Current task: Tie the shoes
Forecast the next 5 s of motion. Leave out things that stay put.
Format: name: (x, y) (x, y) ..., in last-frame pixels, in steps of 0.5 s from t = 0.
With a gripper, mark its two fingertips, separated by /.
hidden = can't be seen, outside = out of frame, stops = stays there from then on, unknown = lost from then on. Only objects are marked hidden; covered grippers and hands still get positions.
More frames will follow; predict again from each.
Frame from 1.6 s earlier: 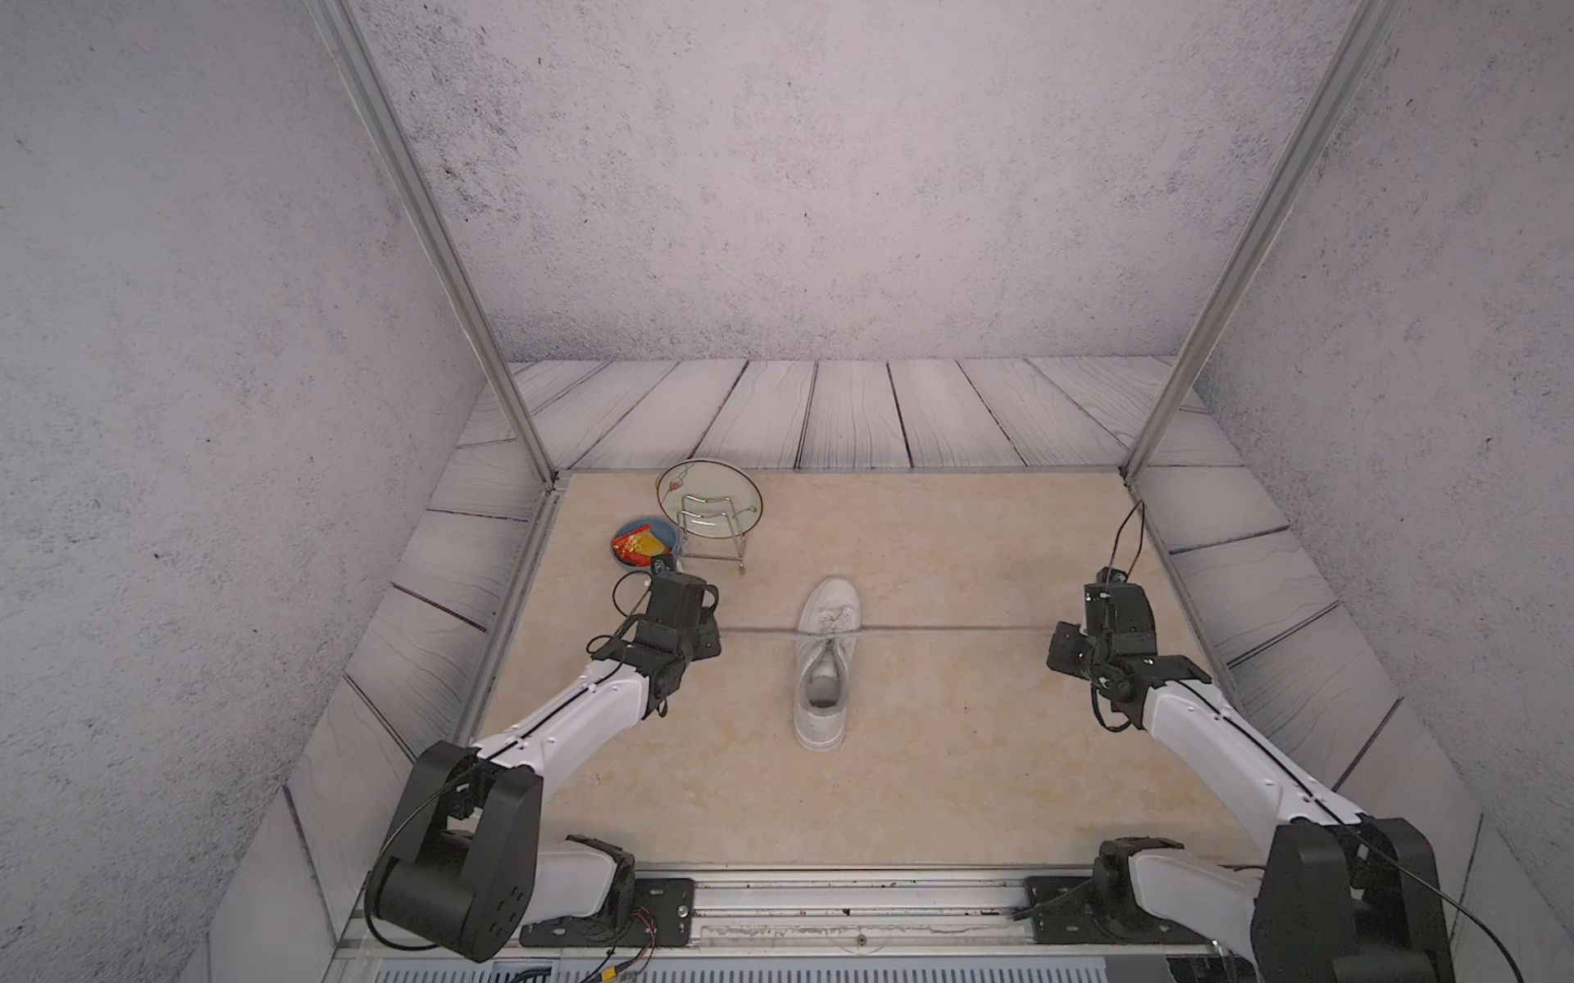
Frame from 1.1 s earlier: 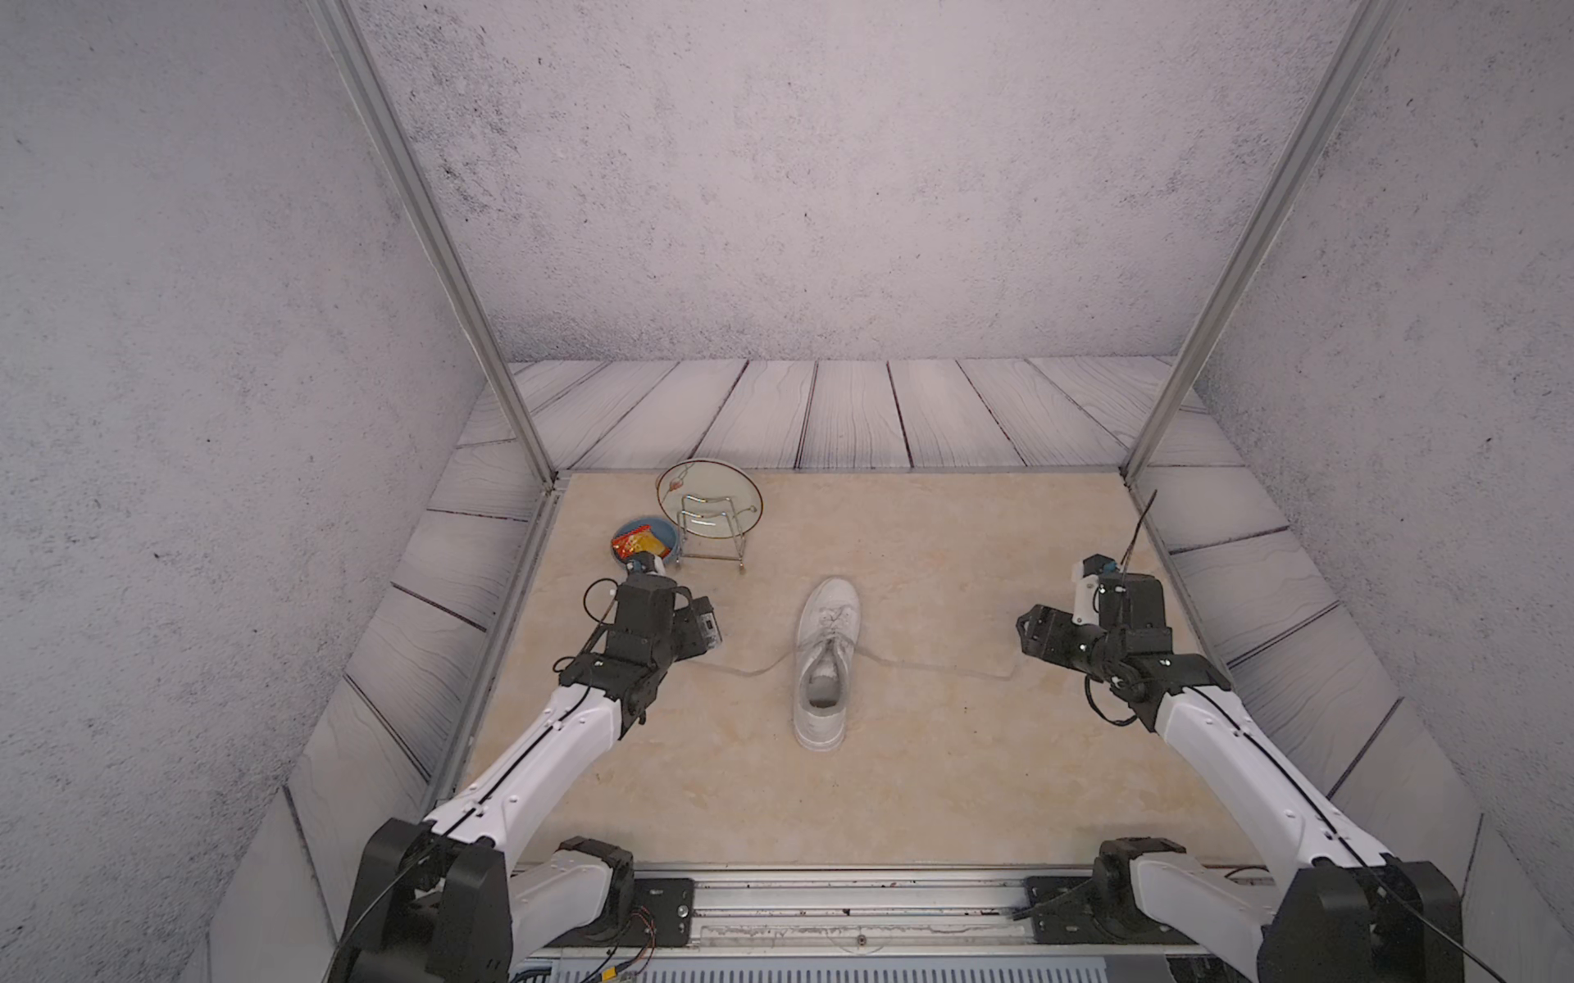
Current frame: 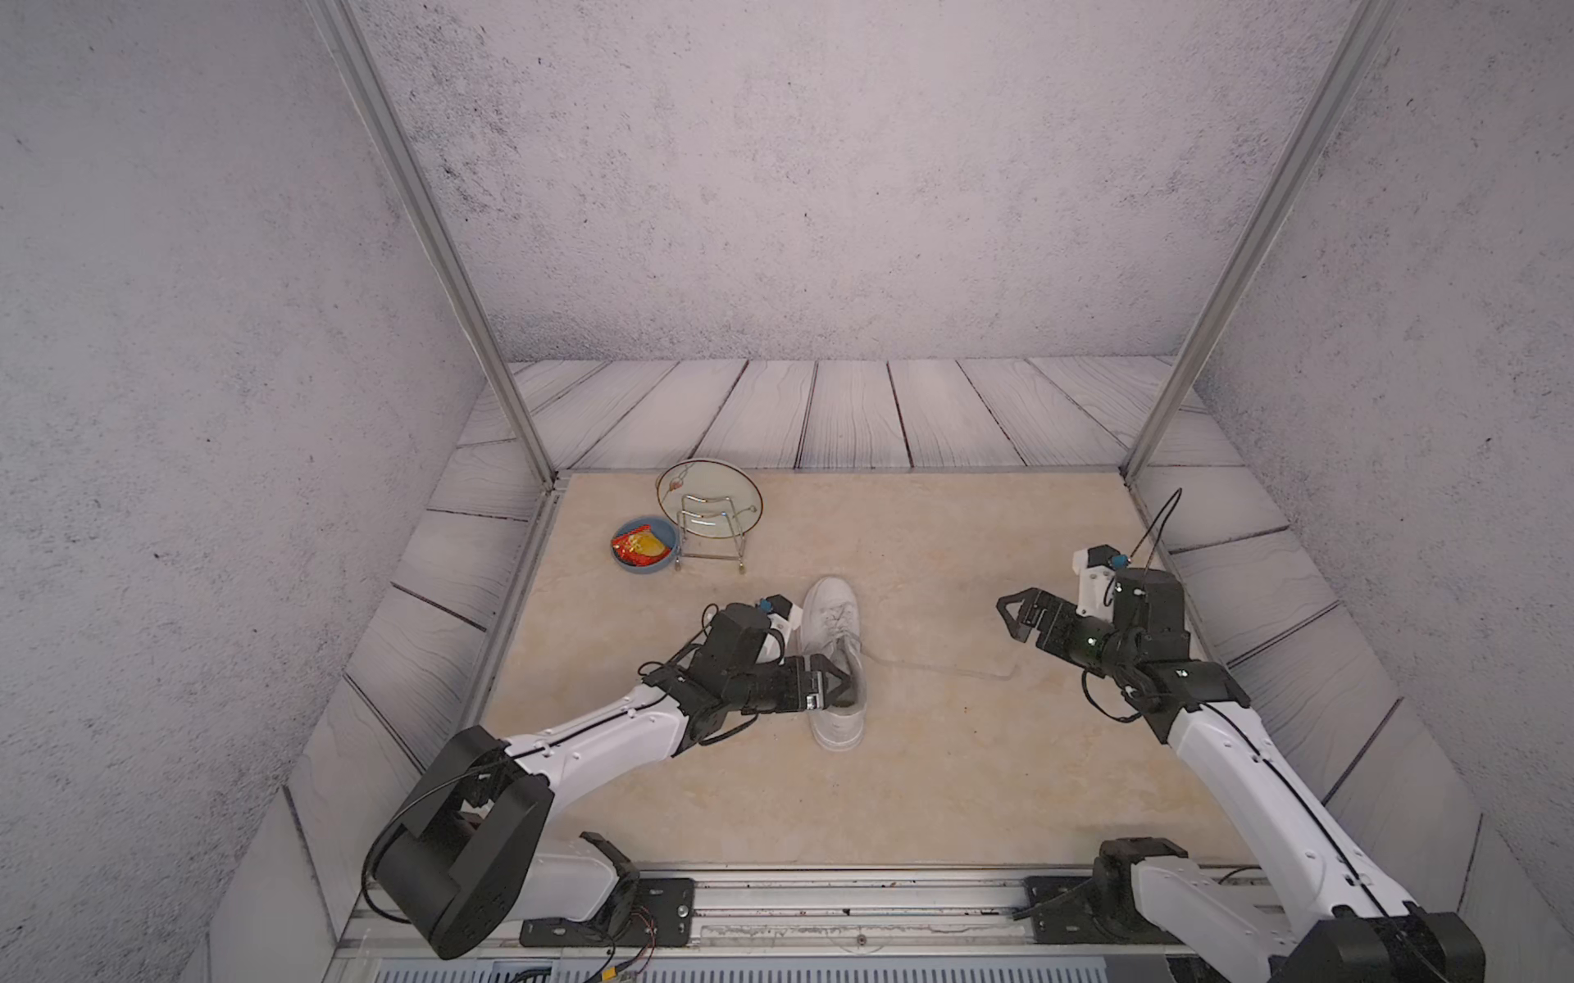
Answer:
white shoelace: (866, 654) (866, 653) (866, 652) (866, 651) (866, 650) (866, 649) (866, 649) (866, 649) (860, 640) (833, 605) (811, 607)
robot's left gripper: (809, 686)/(849, 682) (744, 638)/(795, 649) (757, 639)/(787, 674) (777, 652)/(791, 677) (783, 646)/(784, 647) (807, 633)/(808, 634) (816, 636)/(816, 638) stops
robot's right gripper: (1001, 603)/(1048, 625) (999, 605)/(1046, 625) (996, 607)/(1045, 617) (994, 606)/(1044, 613) (998, 608)/(1042, 618) (982, 640)/(1028, 660) (988, 649)/(1030, 671) (987, 666)/(1016, 684) (975, 625)/(976, 625) (850, 489)/(851, 489) (773, 493)/(774, 493)

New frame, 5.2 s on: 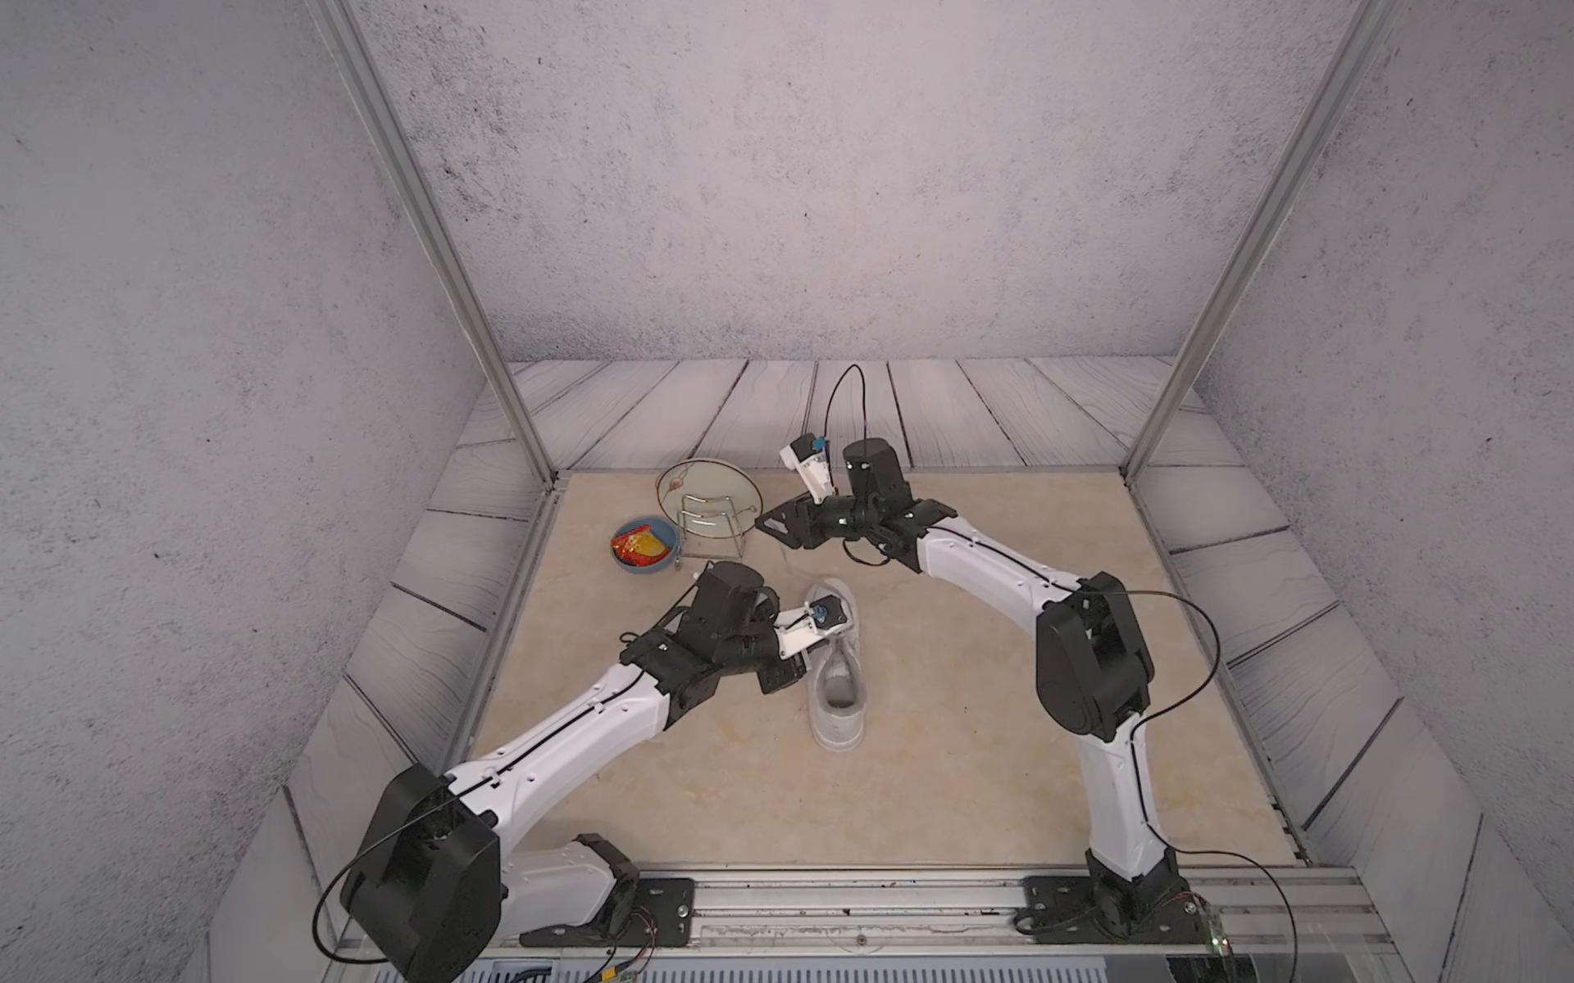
robot's left gripper: (825, 639)/(826, 641) (826, 638)/(826, 640) (827, 635)/(828, 637) (833, 631)/(833, 632) (836, 625)/(837, 626) (837, 623)/(837, 625) (834, 623)/(835, 625) (797, 579)/(814, 613) (760, 550)/(796, 570) (752, 585)/(781, 593) (753, 587)/(780, 593)
robot's right gripper: (756, 521)/(771, 514) (783, 545)/(822, 515) (884, 606)/(911, 560) (858, 619)/(861, 575) (844, 632)/(843, 598) (837, 631)/(837, 604) (836, 625)/(836, 622) stops

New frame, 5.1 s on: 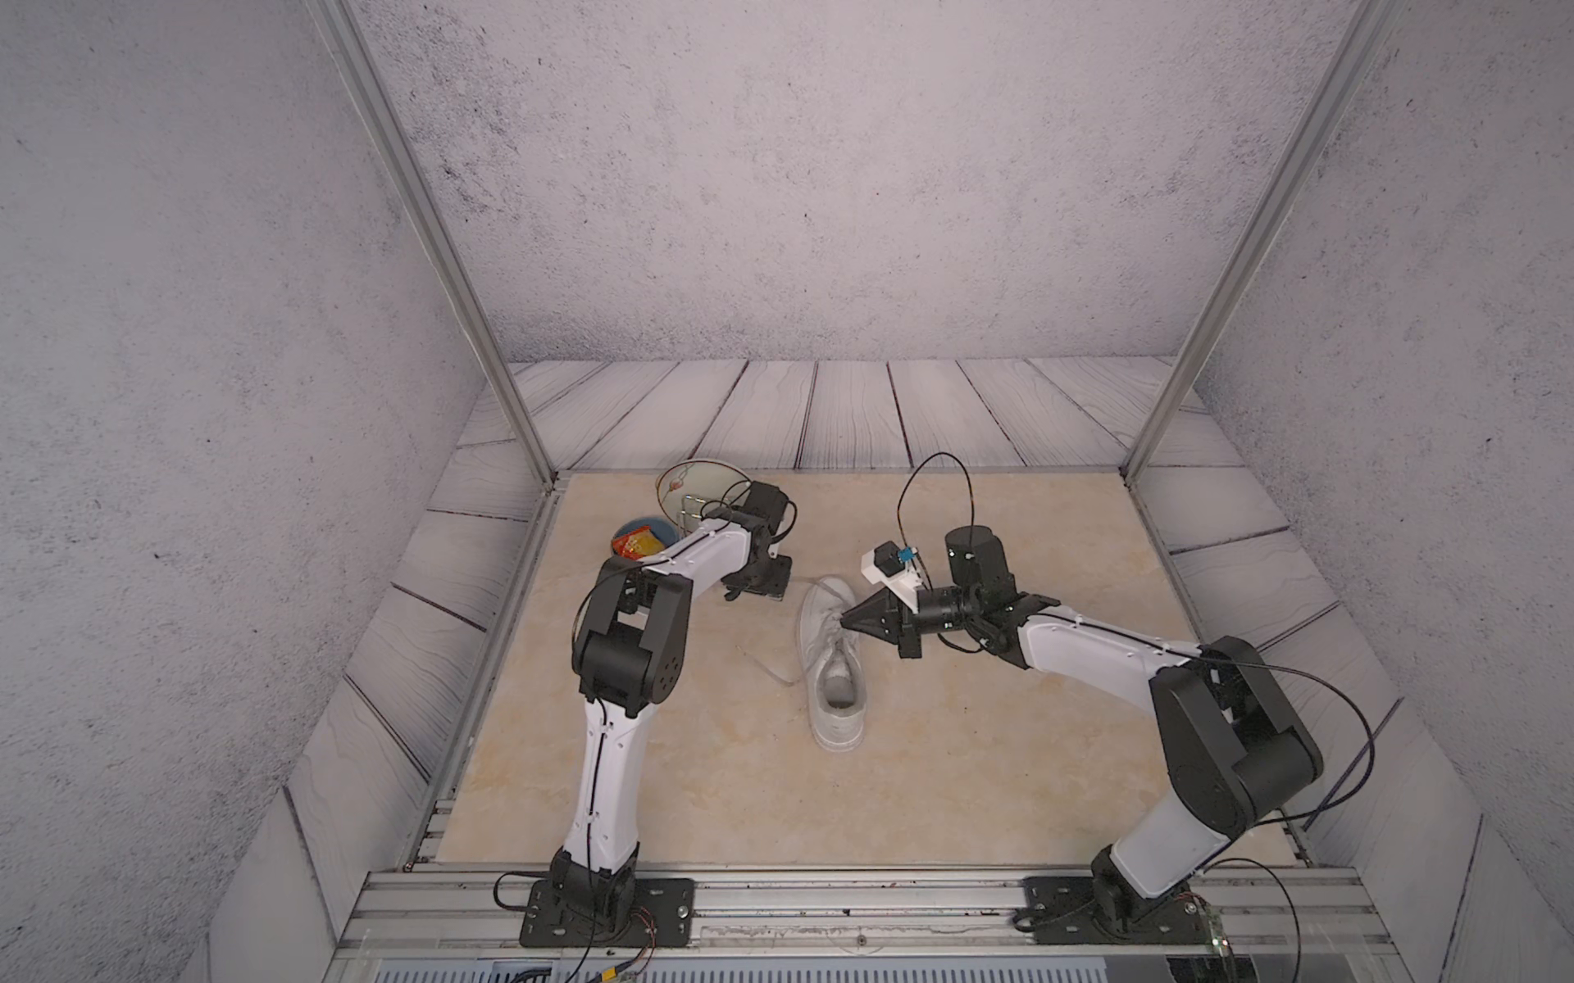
white shoelace: (807, 627) (807, 627) (807, 617) (810, 627) (814, 639) (831, 651) (841, 656) stops
robot's left gripper: (752, 586)/(778, 591) (757, 594)/(758, 594) (758, 509)/(759, 509) (713, 549)/(715, 549) (764, 648)/(765, 649) (900, 689)/(902, 691) (936, 680)/(949, 706) (841, 604)/(867, 627) (811, 616)/(833, 621) (827, 607)/(842, 612) (839, 612)/(841, 613)

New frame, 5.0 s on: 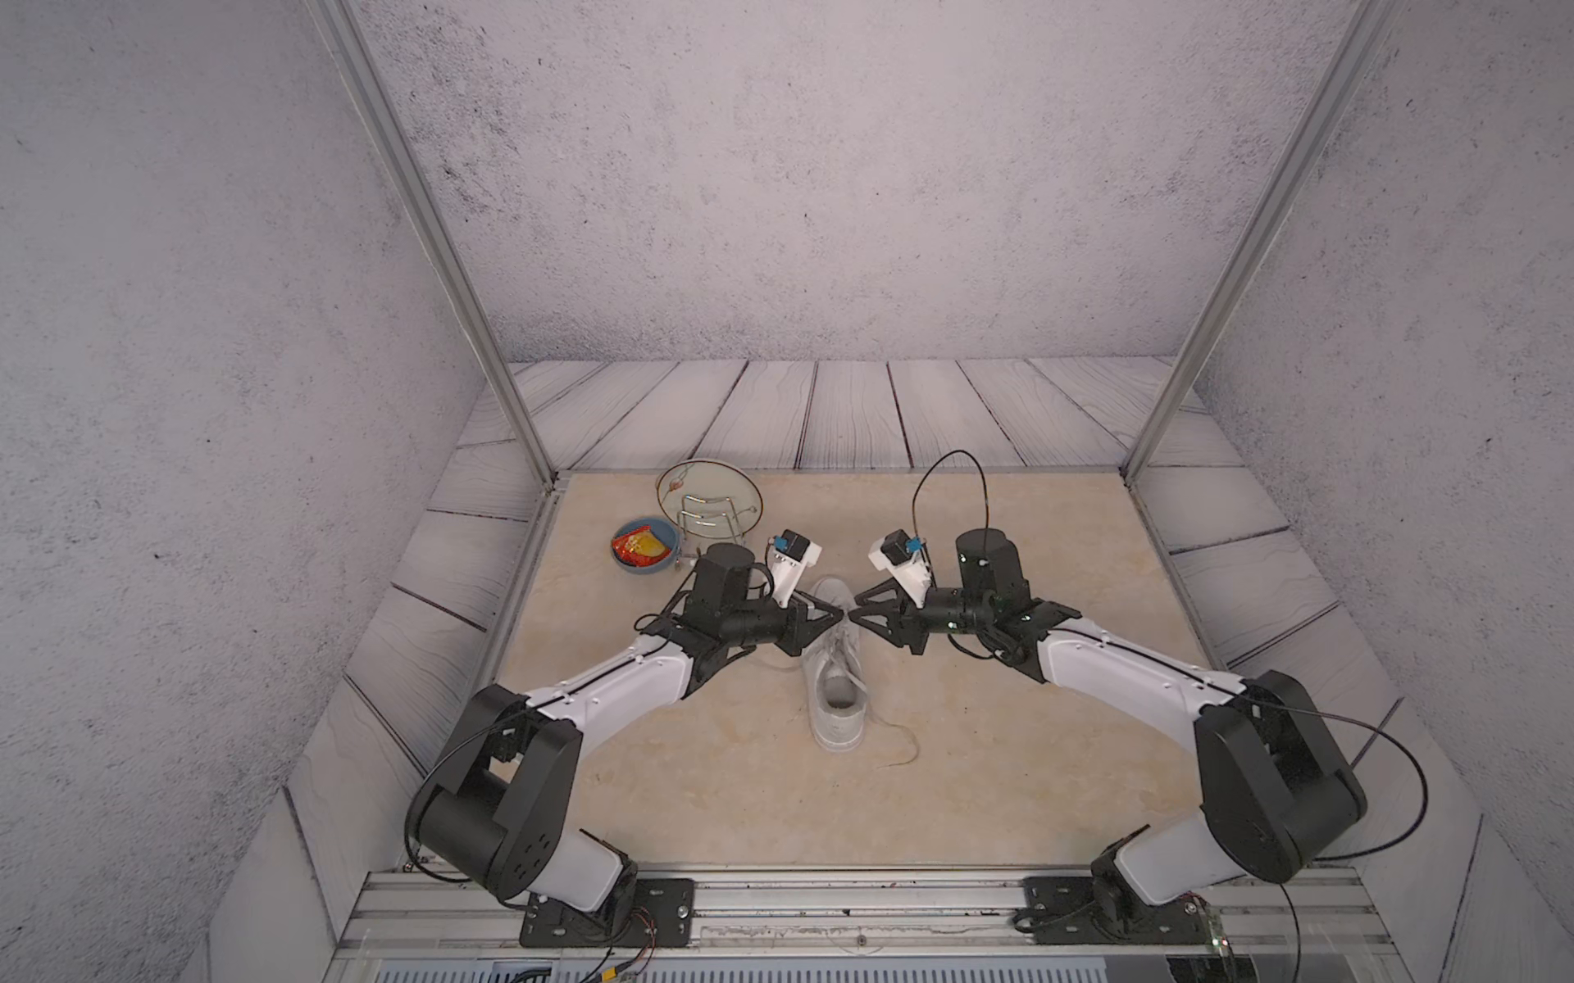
robot's left gripper: (839, 612)/(841, 613) (833, 614)/(834, 615) (832, 617)/(833, 618) (831, 619)/(833, 620) (829, 620)/(831, 621) (828, 621)/(829, 622) (824, 619)/(825, 621) (815, 632)/(816, 633) (810, 670)/(811, 671) (793, 678)/(814, 689) (787, 686)/(805, 696)
robot's right gripper: (850, 617)/(857, 601) (885, 689)/(901, 667) (862, 690)/(877, 672) (858, 688)/(867, 678) (862, 692)/(869, 685) (867, 692)/(868, 691) (874, 670)/(874, 670) (870, 642)/(870, 642) stops

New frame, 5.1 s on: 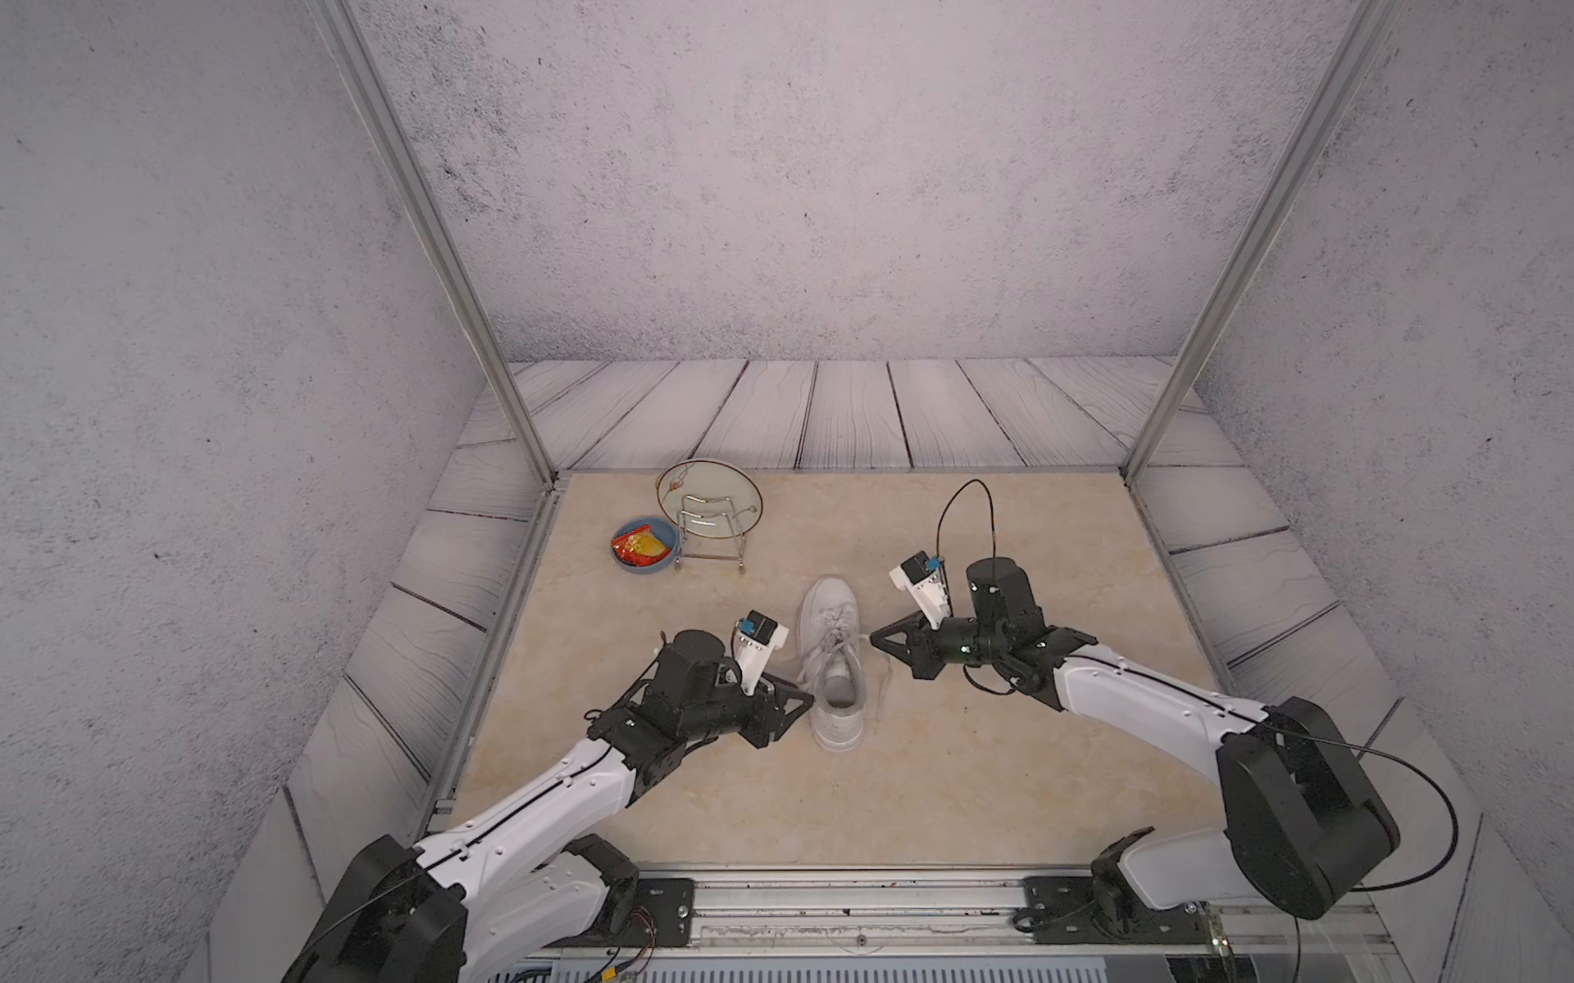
robot's left gripper: (795, 690)/(812, 701) (789, 701)/(810, 714) (781, 620)/(807, 626) (810, 627)/(819, 628) (816, 626)/(827, 627) (815, 634)/(827, 635) (816, 637)/(827, 637) (822, 629)/(823, 629) (825, 616)/(826, 616) stops
robot's right gripper: (873, 640)/(873, 639) (874, 644)/(875, 644) (876, 648)/(876, 648) (876, 648)/(876, 648) (876, 648)/(876, 648) (876, 648)/(876, 648) (876, 649)/(876, 649) (876, 649)/(876, 649) (863, 639)/(864, 638) (836, 630)/(837, 630) (829, 626)/(830, 626)

